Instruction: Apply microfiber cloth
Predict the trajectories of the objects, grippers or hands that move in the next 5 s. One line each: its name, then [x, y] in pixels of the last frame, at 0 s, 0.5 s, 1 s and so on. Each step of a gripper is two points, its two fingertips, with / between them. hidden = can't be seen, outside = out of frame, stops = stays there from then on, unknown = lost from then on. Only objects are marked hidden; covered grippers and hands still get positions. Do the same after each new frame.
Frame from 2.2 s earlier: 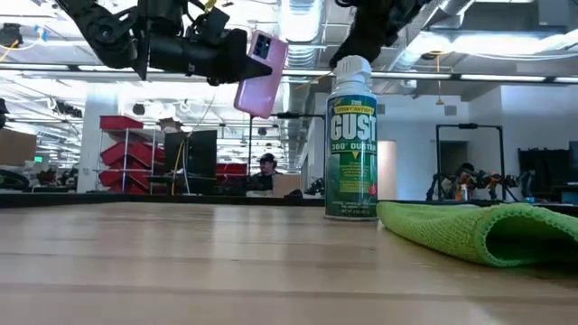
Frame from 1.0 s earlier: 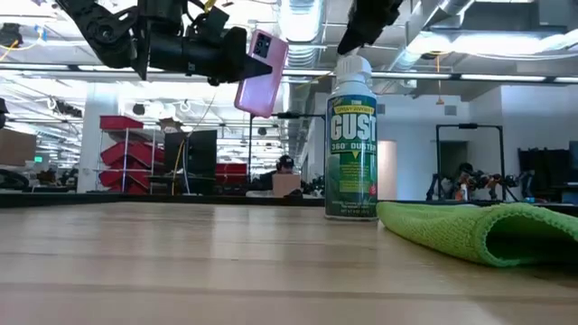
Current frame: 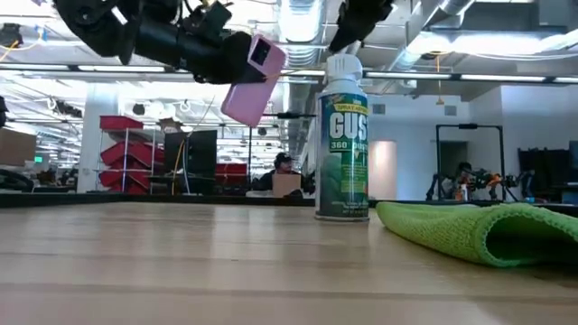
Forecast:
pink smartphone: [254, 80] [221, 63] [218, 75] [216, 73] [215, 71] [215, 75] [216, 77] [216, 77] [216, 77] [217, 79] [218, 90]
left gripper: [267, 78]/[263, 75] [234, 59]/[230, 58] [231, 69]/[227, 68] [230, 67]/[226, 65] [229, 65]/[225, 63] [230, 69]/[225, 67] [230, 71]/[226, 69] [230, 70]/[226, 69] [230, 70]/[226, 69] [232, 75]/[228, 73] [235, 85]/[230, 83]
right gripper: [329, 49]/[333, 51] [326, 42]/[331, 44] [322, 46]/[326, 48] [320, 55]/[324, 57] [318, 59]/[322, 61] [317, 61]/[322, 63] [317, 61]/[322, 63] [319, 61]/[323, 63] [320, 62]/[324, 64] [312, 68]/[316, 70] [311, 68]/[315, 70]

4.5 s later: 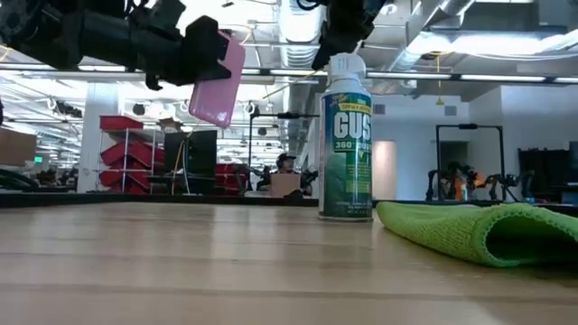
pink smartphone: [217, 79] [218, 90] [219, 98] [217, 92] [216, 86] [218, 80] [219, 75] [219, 74] [220, 72] [224, 71] [226, 75]
left gripper: [232, 75]/[228, 73] [235, 85]/[230, 83] [236, 92]/[232, 90] [234, 87]/[229, 85] [233, 82]/[228, 80] [235, 76]/[230, 75] [237, 71]/[232, 70] [237, 69]/[233, 68] [238, 67]/[234, 67] [241, 67]/[237, 66] [243, 71]/[238, 70]
right gripper: [312, 68]/[316, 70] [311, 68]/[315, 70] [310, 69]/[314, 70] outside outside outside [473, 19]/[508, 39] [461, 31]/[493, 56] [453, 40]/[477, 76] [452, 64]/[466, 109] [445, 103]/[443, 106]

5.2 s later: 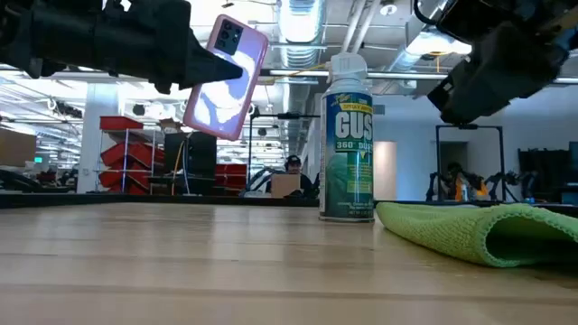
pink smartphone: [226, 78] [225, 80] [225, 81] [225, 84] [225, 84] [248, 13] hidden hidden hidden hidden hidden
green microfiber cloth: [492, 232] [492, 232] [484, 231] [462, 227] [443, 215] [340, 134] [279, 54] [268, 25] [265, 33] [266, 23] [275, 0]
left gripper: [243, 73]/[238, 72] [243, 76]/[238, 75] [243, 77]/[238, 76] [243, 79]/[238, 79] [243, 79]/[238, 79] [263, 1]/[258, 0] outside outside outside outside outside
right gripper: [443, 119]/[428, 97] [484, 173]/[450, 148] [491, 206]/[455, 207] [444, 219]/[424, 213] [400, 194]/[397, 190] [329, 85]/[327, 80] [281, 14]/[279, 9] outside outside outside outside

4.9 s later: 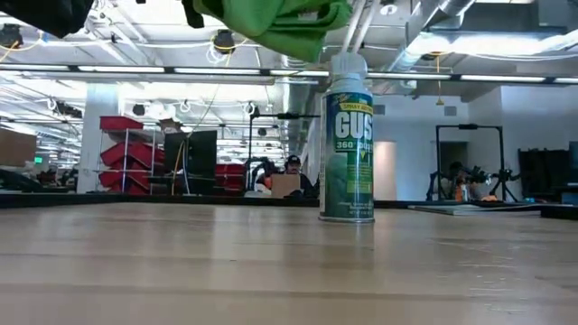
green microfiber cloth: [272, 0] [285, 2] [316, 1] [310, 0] [292, 1] [291, 2] [304, 5] [311, 9] [297, 21] [283, 32] [273, 36]

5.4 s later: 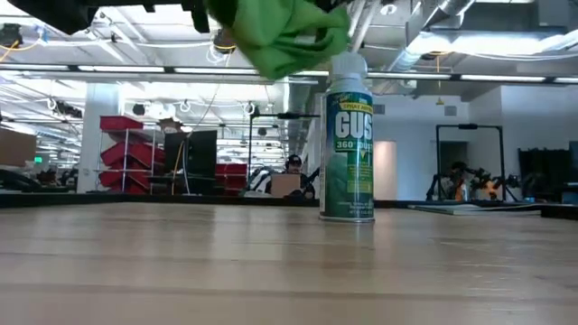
pink smartphone: hidden [262, 14] [239, 20] [216, 26] [205, 28] [201, 26] [198, 25] [186, 38] [174, 56] [164, 72] [163, 71]
green microfiber cloth: [279, 20] [331, 2] [387, 41] [444, 79] [474, 116] [485, 152] [496, 188] [490, 191] [477, 189] [460, 193] [453, 198]
left gripper: outside [275, 0]/[271, 0] [252, 9]/[248, 9] [229, 18]/[224, 18] [218, 21]/[213, 21] [214, 20]/[210, 20] [211, 19]/[207, 19] [200, 33]/[196, 33] [187, 51]/[183, 51] [179, 65]/[174, 65] [178, 65]/[174, 65]
right gripper: outside outside outside [450, 57]/[447, 52] [455, 80]/[451, 74] [465, 118]/[459, 111] [474, 157]/[466, 148] [470, 164]/[462, 156] [459, 162]/[452, 158] [435, 145]/[424, 159] [409, 88]/[379, 122]

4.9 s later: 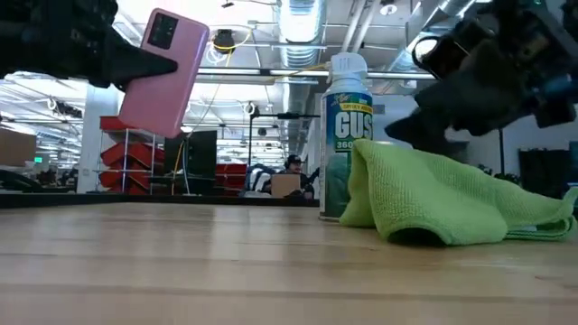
pink smartphone: [163, 73] [163, 63] [163, 85] [172, 122] [188, 132] [205, 143] [216, 188] [219, 216] stops
left gripper: [179, 67]/[174, 67] [175, 56]/[171, 56] [174, 79]/[171, 78] [185, 120]/[182, 117] [202, 132]/[198, 129] [219, 145]/[215, 141] [238, 143]/[229, 141] [234, 161]/[223, 159] [219, 179]/[208, 176] [206, 185]/[197, 183] [195, 190]/[188, 188]
right gripper: [415, 97]/[385, 130] [386, 50]/[356, 92] [377, 32]/[348, 78] [377, 32]/[348, 78] [379, 34]/[349, 80] [381, 37]/[351, 82] [383, 37]/[352, 83] [384, 57]/[357, 94] [357, 94]/[341, 119] [313, 136]/[309, 150] [277, 169]/[283, 174]

